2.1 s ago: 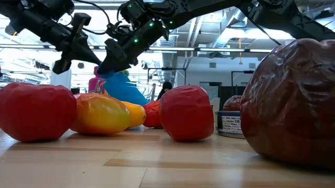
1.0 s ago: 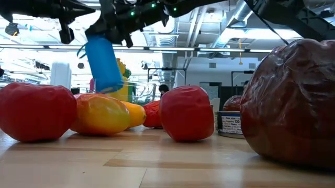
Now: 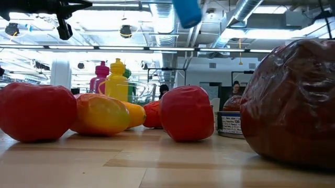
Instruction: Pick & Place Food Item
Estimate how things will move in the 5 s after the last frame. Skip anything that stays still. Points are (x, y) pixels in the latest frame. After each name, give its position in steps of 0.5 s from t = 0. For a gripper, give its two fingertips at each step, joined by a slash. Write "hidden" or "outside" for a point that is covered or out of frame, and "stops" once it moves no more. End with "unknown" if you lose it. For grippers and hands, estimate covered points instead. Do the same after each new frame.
blue water bottle: (185, 2) (187, 29) (161, 42) (138, 56) (136, 73) (136, 81) (135, 84) (134, 85) (132, 86) stops
robot's right gripper: outside outside/(197, 5) (155, 8)/(158, 17) (137, 29)/(141, 37) (130, 46)/(134, 53) (129, 53)/(134, 59) (128, 57)/(134, 63) (128, 58)/(134, 65) (146, 34)/(152, 43) (207, 42)/(214, 49) (264, 78)/(270, 81)

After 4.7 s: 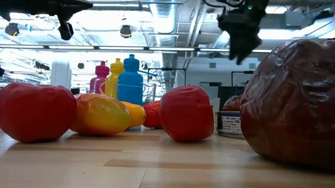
robot's right gripper: (228, 60)/(236, 65) (291, 96)/(295, 99) (277, 112)/(285, 113) (270, 117)/(275, 121) (278, 120)/(278, 120) (278, 104)/(278, 104) (257, 86)/(257, 86) (228, 73)/(228, 73) (190, 81)/(190, 81) (184, 98)/(184, 98) (180, 98)/(180, 98)

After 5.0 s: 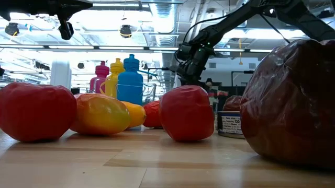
pale green food can: (220, 121) (220, 121) (220, 121) (220, 121) (220, 121) (219, 116) (216, 105) (213, 95) (206, 86) hidden hidden
robot's left gripper: (94, 7)/(94, 7) (94, 7)/(94, 7) (94, 7)/(94, 7) (94, 7)/(94, 7) (94, 8)/(94, 8) (99, 15)/(99, 15) (99, 15)/(99, 15) (98, 12)/(98, 12) (96, 14)/(96, 14) (96, 19)/(96, 19) (96, 21)/(96, 21)
robot's right gripper: (180, 98)/(180, 98) (179, 103)/(179, 103) (177, 99)/(183, 102) (202, 54)/(210, 60) (227, 92)/(241, 97) (235, 116)/(247, 118) (242, 117)/(242, 117) (229, 90)/(229, 90) (209, 71)/(209, 71) (196, 78)/(196, 78) (197, 68)/(197, 69)

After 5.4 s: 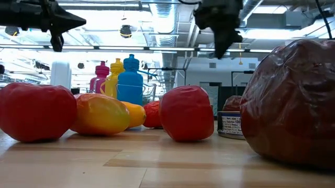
dark blue food can: (239, 125) (239, 125) (240, 126) (240, 126) (235, 122) (228, 111) (213, 94) (191, 85) hidden hidden hidden
robot's left gripper: (87, 23)/(87, 23) (91, 42)/(91, 42) (92, 49)/(92, 49) stops
robot's right gripper: (215, 58)/(217, 60) (244, 95)/(248, 99) (252, 123)/(256, 126) (253, 125)/(253, 125) (243, 117)/(243, 117) (230, 100)/(230, 100) (220, 87)/(220, 87) (197, 75)/(197, 75) (179, 93)/(179, 93) (180, 97)/(180, 97) (178, 84)/(184, 88)

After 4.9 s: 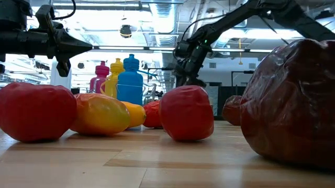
red, white and blue food can: (182, 120) (182, 120) (182, 120) (182, 120) (182, 120) (194, 120) (211, 116) (210, 105) (203, 92) (193, 84) hidden
robot's right gripper: (175, 93)/(181, 96) (188, 54)/(194, 62) (197, 106)/(205, 110) (198, 100)/(205, 105) (194, 105)/(201, 111) (204, 115)/(204, 116) (217, 110)/(217, 110) (211, 92)/(211, 92) (210, 85)/(210, 85) (200, 76)/(200, 76) (200, 91)/(200, 91)

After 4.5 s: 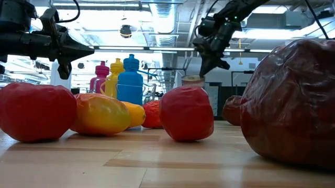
small dark red fruit: (238, 111) (238, 111) (238, 111) (238, 111) (238, 111) (238, 111) (238, 111) (235, 111) (230, 111) (226, 111) (224, 111)
robot's right gripper: (200, 76)/(200, 76) (200, 91)/(200, 91) (201, 95)/(202, 96) (200, 79)/(207, 82) (211, 28)/(216, 36) (246, 45)/(252, 56) (246, 84)/(251, 87) (240, 107)/(246, 107) (240, 123)/(242, 122) (243, 100)/(243, 101) (221, 87)/(225, 92)

